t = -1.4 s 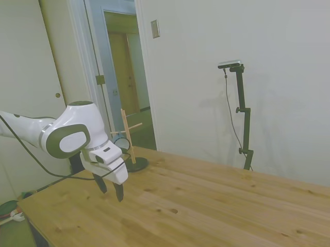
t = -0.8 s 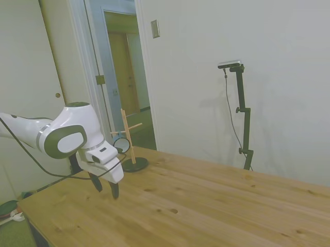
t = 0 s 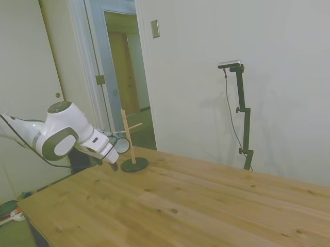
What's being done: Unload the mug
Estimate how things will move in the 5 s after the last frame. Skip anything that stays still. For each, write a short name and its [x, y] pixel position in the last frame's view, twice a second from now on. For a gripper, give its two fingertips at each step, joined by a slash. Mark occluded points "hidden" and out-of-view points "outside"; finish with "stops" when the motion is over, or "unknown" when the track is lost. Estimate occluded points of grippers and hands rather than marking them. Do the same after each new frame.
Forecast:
gripper: [117, 170]/[103, 164] [117, 165]/[103, 159] [123, 157]/[109, 153] [125, 152]/[110, 150] [125, 150]/[109, 150] [126, 148]/[110, 149] [127, 153]/[111, 154] [127, 146]/[112, 150] [126, 149]/[111, 154] [119, 143]/[105, 148] [119, 144]/[105, 150]

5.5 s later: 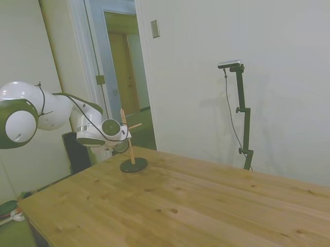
blue mug: [120, 143] [120, 143] [120, 142] [118, 141] [113, 141] [108, 143] [105, 146] [108, 154] [113, 162] [119, 170] [125, 177]
gripper: [116, 146]/[108, 149] [113, 146]/[111, 147] [112, 146]/[112, 146] [111, 147]/[111, 147] [106, 143]/[106, 143] [101, 146]/[101, 146] [95, 151]/[95, 151] [100, 158]/[100, 158] [107, 166]/[107, 166] [110, 174]/[110, 174] [113, 177]/[113, 177]

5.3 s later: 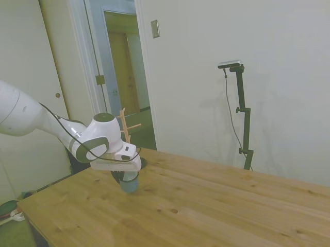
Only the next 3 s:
blue mug: [129, 182] [135, 186] [139, 187] stops
gripper: [120, 182]/[120, 182] [127, 186]/[127, 186] [131, 188]/[131, 188] [133, 189]/[130, 188] [136, 187]/[127, 186] [139, 183]/[122, 182] [136, 177]/[119, 177]

